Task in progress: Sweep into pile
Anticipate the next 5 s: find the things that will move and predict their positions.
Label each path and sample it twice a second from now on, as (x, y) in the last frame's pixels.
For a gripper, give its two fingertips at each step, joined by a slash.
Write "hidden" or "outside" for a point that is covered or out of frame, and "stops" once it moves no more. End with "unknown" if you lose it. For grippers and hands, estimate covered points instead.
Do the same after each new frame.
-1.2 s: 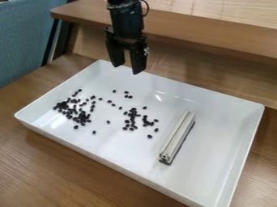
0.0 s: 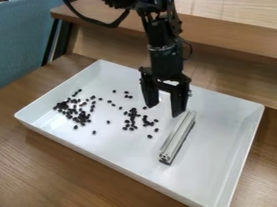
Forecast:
silver aluminum bar: (177, 137) (177, 137) (177, 137) (177, 137) (170, 135) (161, 132) (156, 127) (124, 119) (100, 113) (85, 109) (81, 102)
dark coffee beans: (101, 112) (101, 112) (101, 112) (101, 112) (101, 112) (100, 112) (100, 111) (91, 110) (83, 108) (76, 107) (72, 104)
black robot gripper: (152, 106)/(176, 116) (160, 119)/(187, 129) (164, 129)/(192, 141) (169, 137)/(186, 145) (163, 137)/(177, 144) (155, 134)/(168, 142) (149, 128)/(162, 136) (117, 120)/(130, 127) (93, 114)/(105, 120) (80, 111)/(92, 118) (75, 104)/(87, 111)

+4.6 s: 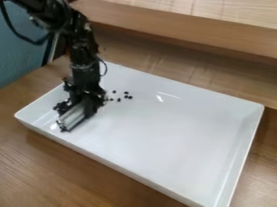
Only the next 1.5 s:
silver aluminum bar: (83, 108) (81, 101) (82, 102) (84, 105)
black robot gripper: (77, 110)/(90, 117) (75, 102)/(86, 109) (73, 102)/(94, 112) (77, 83)/(98, 88)

